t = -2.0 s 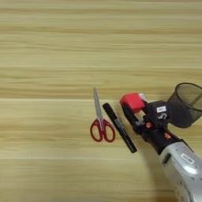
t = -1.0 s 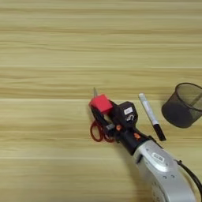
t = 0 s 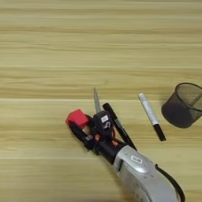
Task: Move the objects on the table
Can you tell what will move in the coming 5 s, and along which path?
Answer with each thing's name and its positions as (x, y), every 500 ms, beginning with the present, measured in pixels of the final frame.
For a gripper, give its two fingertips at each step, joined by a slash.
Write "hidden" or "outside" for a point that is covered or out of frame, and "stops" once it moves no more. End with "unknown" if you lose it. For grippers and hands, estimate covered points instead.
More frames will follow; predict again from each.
black robot gripper: (68, 122)/(84, 114) (67, 122)/(84, 114) (66, 117)/(88, 106) (72, 109)/(97, 98) (90, 97)/(118, 87) (101, 97)/(130, 89) (114, 107)/(143, 96) (121, 117)/(148, 106) (121, 127)/(142, 115) (119, 137)/(141, 124) (119, 139)/(140, 128)

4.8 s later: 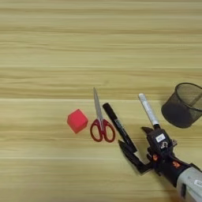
black marker: (120, 128) (121, 126) (121, 124) (124, 121) (128, 118) stops
black robot gripper: (119, 140)/(141, 128) (120, 137)/(137, 128) (122, 134)/(132, 128) (125, 129)/(132, 126) (127, 126)/(135, 123) (124, 127)/(137, 123) (119, 128)/(140, 122) (118, 124)/(146, 117) (130, 121)/(160, 116) (141, 120)/(173, 117) (140, 125)/(171, 122)

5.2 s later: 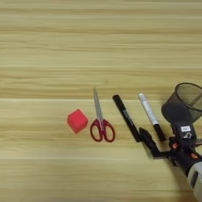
white marker with black cap: (152, 117) (152, 117) (152, 117) (151, 117) (147, 117) (143, 118) (150, 109) hidden hidden hidden hidden
black robot gripper: (140, 128)/(171, 124) (140, 127)/(169, 122) (139, 126)/(163, 122) (141, 124)/(158, 122) (144, 124)/(154, 123) (143, 126)/(151, 124) (149, 116)/(157, 115) outside outside outside outside

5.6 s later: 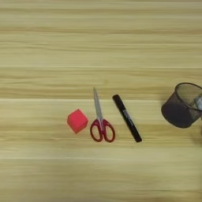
white marker with black cap: (200, 110) (193, 113) (185, 115) (177, 117) (172, 117) (175, 117) (180, 116) stops
black mesh pen holder: (184, 105) (178, 105) (172, 104) (166, 104) (160, 104) (158, 104) stops
black robot gripper: outside outside outside (175, 124)/(184, 123) (170, 124)/(178, 123) (171, 123)/(181, 122) (173, 123)/(188, 122) (168, 122)/(193, 120) (164, 122)/(196, 119) (162, 121)/(195, 118) (157, 122)/(190, 117)

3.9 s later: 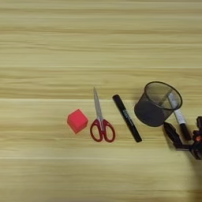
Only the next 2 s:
black robot gripper: (164, 122)/(197, 119) (162, 122)/(195, 118) (160, 121)/(194, 116) (144, 129)/(175, 121) (134, 137)/(162, 127)

